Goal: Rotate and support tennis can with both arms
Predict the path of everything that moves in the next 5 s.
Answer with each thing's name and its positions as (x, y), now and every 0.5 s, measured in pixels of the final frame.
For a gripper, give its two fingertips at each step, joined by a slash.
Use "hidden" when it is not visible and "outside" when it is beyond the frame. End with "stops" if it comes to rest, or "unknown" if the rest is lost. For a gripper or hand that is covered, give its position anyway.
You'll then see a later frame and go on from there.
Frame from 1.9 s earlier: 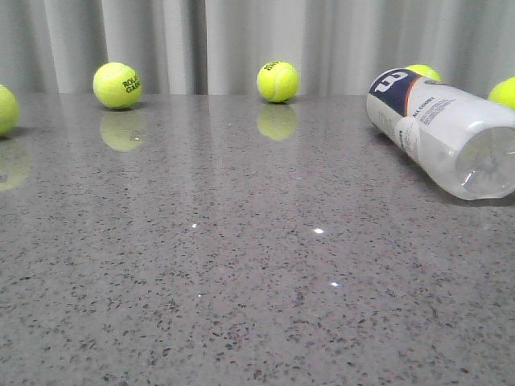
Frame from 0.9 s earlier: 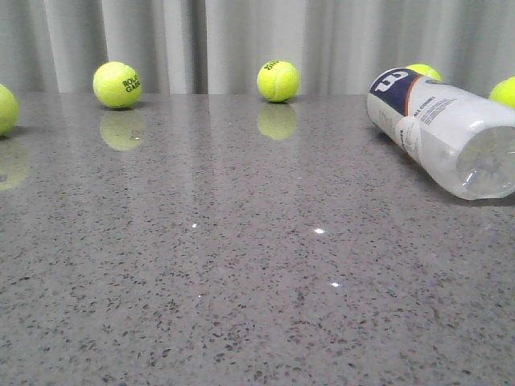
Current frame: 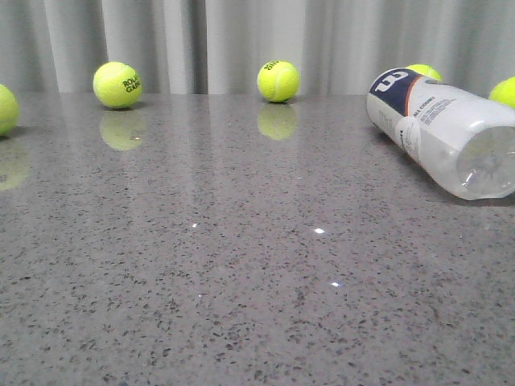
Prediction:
Wilson tennis ball can: (440, 129) (440, 129) (440, 129) (393, 107) (345, 85) (298, 63) (296, 112) (294, 125) (294, 127) (295, 131) (303, 149)
robot's right gripper: outside outside (461, 31)/outside (406, 113)/(462, 128) (360, 41)/(398, 48) (297, 73)/(290, 54) (292, 129)/(284, 110) (291, 131)/(286, 109) outside outside outside

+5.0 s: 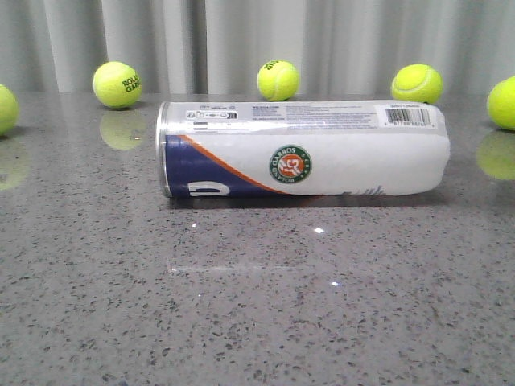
Wilson tennis ball can: (303, 149) (300, 144) (298, 140) (296, 136) (303, 152) (300, 144) (296, 134) (305, 109) (271, 28) (139, 8) (131, 40)
robot's left gripper: outside outside outside outside outside outside/(3, 39) (165, 131)/(193, 82) (242, 77)/(244, 72) outside outside outside

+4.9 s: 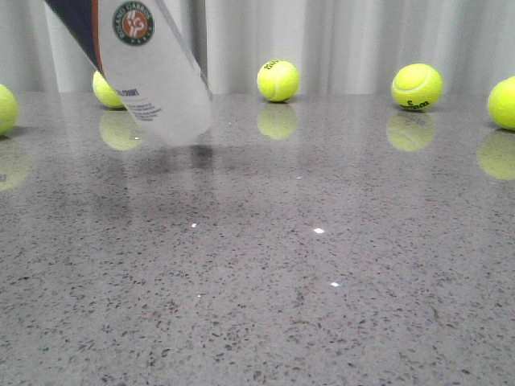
Wilson tennis ball can: (133, 39) (122, 45) (111, 51) (103, 54) (100, 53) stops

